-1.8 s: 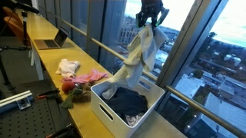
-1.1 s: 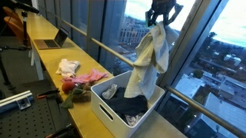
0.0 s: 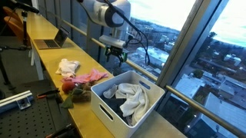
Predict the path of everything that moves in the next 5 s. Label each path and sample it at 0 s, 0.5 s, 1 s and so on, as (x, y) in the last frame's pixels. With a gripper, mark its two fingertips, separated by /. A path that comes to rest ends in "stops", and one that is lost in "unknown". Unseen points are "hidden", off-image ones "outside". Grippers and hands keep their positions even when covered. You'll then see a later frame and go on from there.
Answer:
bright pink cloth: (86, 77) (86, 77) (86, 77) (85, 77) (84, 77) (96, 73) (112, 64) (123, 63) (132, 76) (126, 103) (126, 103)
gripper: (120, 67)/(109, 62) (103, 79)/(93, 75) (92, 84)/(83, 80) (89, 82)/(83, 80) (87, 80)/(86, 80) (99, 71)/(99, 71) (116, 56)/(116, 56) (130, 43)/(130, 43) (136, 59)/(135, 59) (133, 59)/(125, 57) (110, 69)/(99, 65)

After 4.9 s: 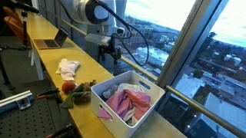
brown plush animal: (85, 92) (85, 92) (85, 92) (85, 92) (85, 93) (85, 94) (85, 91) (90, 76) (110, 67) (119, 67) (125, 71)
gripper: (116, 65)/(104, 61) (101, 79)/(91, 75) (97, 86)/(87, 82) (98, 88)/(89, 84) (100, 91)/(91, 86) (96, 95)/(90, 91) (93, 90)/(91, 89) (95, 74)/(93, 73) (116, 63)/(114, 63) (133, 58)/(131, 58) (136, 65)/(132, 64)

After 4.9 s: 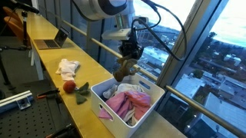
brown plush animal: (125, 68) (124, 94) (120, 92) stops
gripper: (135, 64)/(132, 64) (141, 63)/(131, 61) (132, 62)/(120, 60) (105, 76)/(96, 71) (88, 79)/(80, 74) (82, 85)/(74, 80) (78, 90)/(70, 84) (77, 91)/(70, 85) (77, 90)/(70, 84) (76, 91)/(69, 85) (76, 94)/(68, 88)

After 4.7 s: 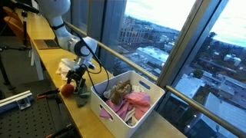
brown plush animal: (120, 92) (120, 92) (120, 92) (120, 92) (120, 92) (120, 92) (117, 92) (114, 91) stops
red plush radish with green leaves: (75, 94) (78, 91) (80, 88) (86, 82) (109, 64) (126, 65) (120, 82) (110, 98) stops
gripper: (76, 91)/(68, 85) (75, 95)/(68, 89) (74, 93)/(72, 92) (85, 80)/(83, 79) (109, 61)/(107, 61) (126, 59)/(124, 58) (134, 69)/(129, 68) (118, 59)/(107, 58) (94, 58)/(84, 56) (85, 66)/(75, 63) (76, 69)/(66, 67)

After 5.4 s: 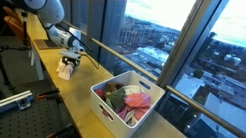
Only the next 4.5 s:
pale pink cloth: (66, 69) (80, 72) (102, 68) (122, 56) (134, 59) (137, 71) (135, 83) (134, 95) stops
gripper: (74, 69)/(68, 67) (82, 71)/(81, 71) (105, 67)/(104, 67) (123, 52)/(123, 52) (140, 51)/(140, 51) (144, 65)/(139, 64) (144, 61)/(132, 58) (123, 66)/(113, 61) stops

